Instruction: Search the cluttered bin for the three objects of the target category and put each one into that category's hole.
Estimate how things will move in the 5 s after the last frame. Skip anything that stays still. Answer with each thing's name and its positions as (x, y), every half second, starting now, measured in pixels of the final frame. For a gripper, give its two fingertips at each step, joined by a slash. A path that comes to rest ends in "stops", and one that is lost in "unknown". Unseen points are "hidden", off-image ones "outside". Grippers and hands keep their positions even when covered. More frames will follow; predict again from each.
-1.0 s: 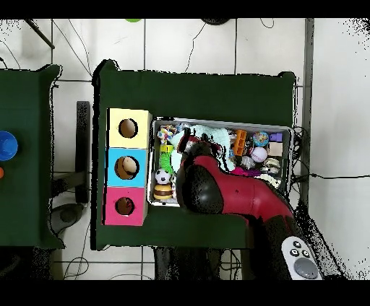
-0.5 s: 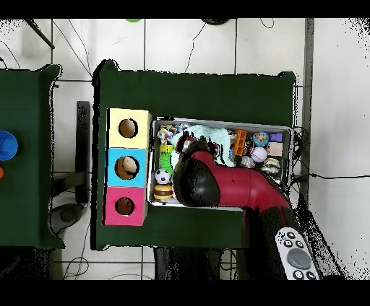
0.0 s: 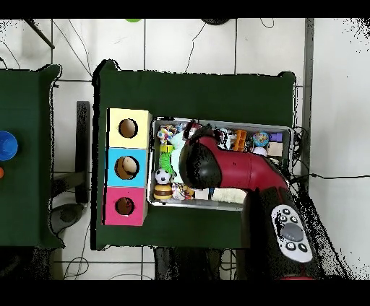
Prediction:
gripper: (201, 121)/(212, 125) (204, 116)/(215, 119) (207, 122)/(217, 126) (209, 134)/(219, 138) (209, 133)/(219, 137) (210, 137)/(210, 137) (208, 140)/(208, 140) (199, 152)/(199, 152) (181, 167)/(181, 167) (172, 177)/(172, 177) (173, 164)/(185, 167)

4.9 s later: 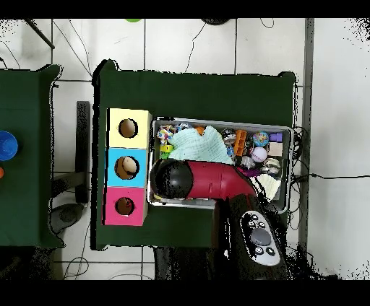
light blue knitted cloth: (198, 154) (198, 154) (197, 154) (196, 155) (195, 156) (194, 157) (192, 158) (188, 162) (180, 171) (172, 183) (168, 189)
gripper: (172, 167)/(180, 169) (180, 158)/(191, 159) (197, 143)/(209, 145) (209, 136)/(220, 138) (211, 140)/(222, 143) (208, 148)/(214, 151) (206, 152)/(206, 152) (200, 157)/(200, 157) (178, 176)/(178, 176) (159, 197)/(159, 197) (158, 203)/(158, 203)

